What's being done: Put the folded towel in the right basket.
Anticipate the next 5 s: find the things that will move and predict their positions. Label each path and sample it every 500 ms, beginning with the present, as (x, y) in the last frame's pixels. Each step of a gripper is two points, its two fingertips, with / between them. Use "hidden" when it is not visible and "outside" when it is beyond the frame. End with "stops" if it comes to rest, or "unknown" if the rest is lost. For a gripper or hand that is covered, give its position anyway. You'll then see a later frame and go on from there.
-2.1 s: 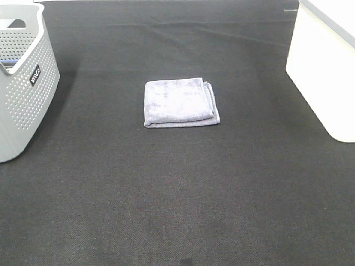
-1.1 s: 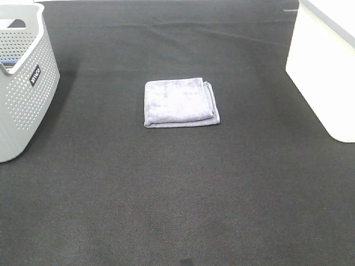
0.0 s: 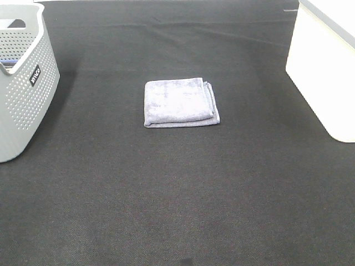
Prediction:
black gripper: outside outside outside outside outside outside outside outside (230, 44)/(261, 52) (219, 60)/(248, 68) (206, 80)/(234, 87)

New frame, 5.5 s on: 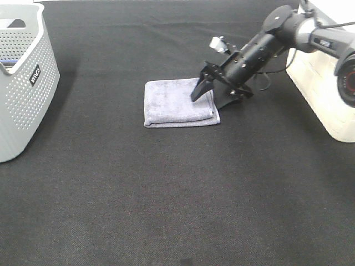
folded lavender towel: (181, 103) (192, 81) (204, 58) (270, 10) (336, 2) hidden hidden hidden hidden hidden hidden
black gripper: (193, 100)/(218, 108) (199, 70)/(214, 74) (205, 39)/(211, 41) outside outside outside outside outside outside outside outside

